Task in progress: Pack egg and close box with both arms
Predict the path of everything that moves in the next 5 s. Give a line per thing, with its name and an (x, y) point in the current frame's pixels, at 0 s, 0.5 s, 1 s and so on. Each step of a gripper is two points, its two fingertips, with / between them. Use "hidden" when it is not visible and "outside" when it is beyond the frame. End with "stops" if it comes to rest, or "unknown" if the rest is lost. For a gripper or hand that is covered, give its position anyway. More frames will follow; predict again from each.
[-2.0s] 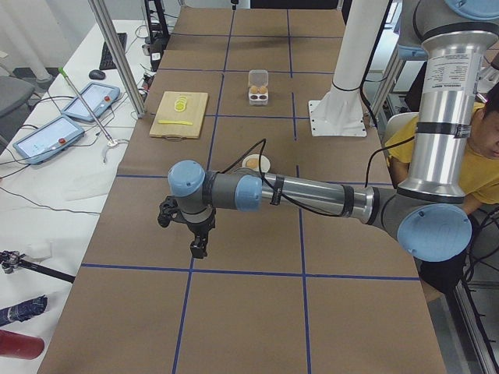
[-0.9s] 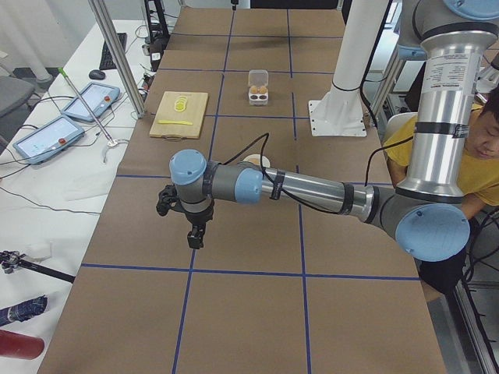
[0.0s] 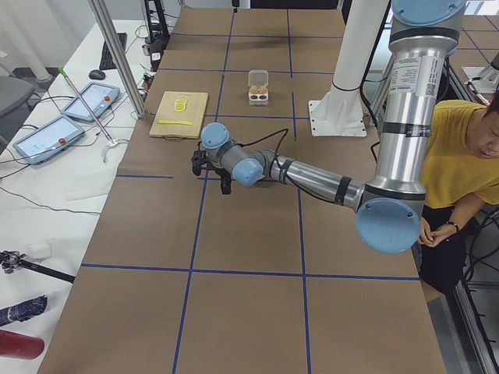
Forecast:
robot's left gripper: (229, 191)/(230, 171) (246, 175)/(241, 156) (255, 166)/(250, 151) (256, 166)/(252, 154) (256, 168)/(252, 156) (257, 168)/(253, 156) (257, 169)/(254, 158) (257, 169)/(254, 158) (256, 168)/(253, 158) (256, 167)/(253, 159) (259, 163)/(257, 155)

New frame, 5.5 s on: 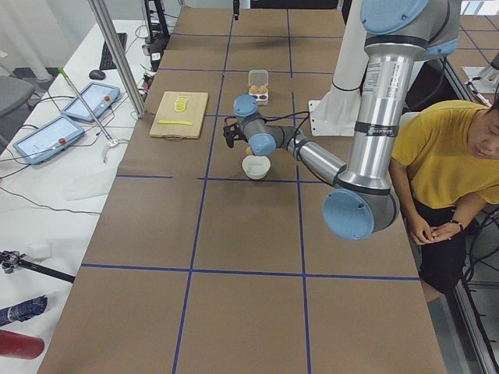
brown egg: (251, 150) (254, 130) (258, 109) (261, 91) (261, 91) (262, 93) (262, 94) (262, 95) (263, 97) hidden hidden
robot's left gripper: (255, 151)/(253, 142) (253, 117)/(252, 109) (259, 98)/(259, 91) (262, 93)/(262, 86) (262, 92)/(262, 85) (263, 93)/(263, 86) (263, 93)/(263, 86) (263, 95)/(263, 82) (263, 95)/(263, 81) (251, 109)/(253, 94) (228, 123)/(233, 107)
robot's right gripper: (237, 20)/(238, 15) (237, 20)/(238, 15) (237, 21)/(237, 16) (238, 23)/(237, 18) (238, 24)/(238, 19) (238, 24)/(238, 19) (238, 24)/(238, 20) (238, 24)/(238, 20) (238, 26)/(238, 21) (238, 47)/(239, 43) (251, 72)/(252, 72)

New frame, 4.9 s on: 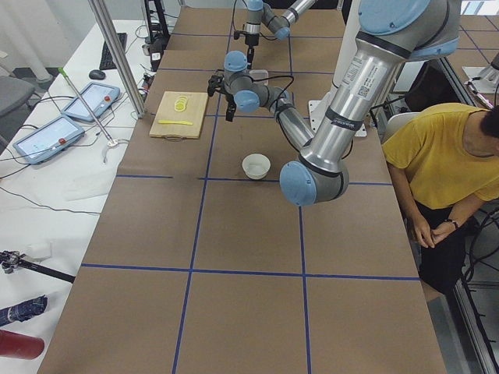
robot's left gripper: (231, 120)/(236, 104) (221, 133)/(228, 117) (212, 145)/(221, 130) (197, 185)/(210, 169) (187, 231)/(205, 212) (186, 257)/(204, 235) (197, 269)/(211, 244) (213, 274)/(218, 246) (217, 272)/(218, 244) (213, 263)/(217, 236) (207, 261)/(215, 234)
robot's right gripper: (249, 69)/(250, 68) (252, 84)/(252, 84) (250, 72)/(250, 72) (241, 48)/(242, 47) (243, 24)/(243, 19) (247, 17)/(246, 11) (249, 16)/(248, 10) (249, 16)/(248, 11) stops

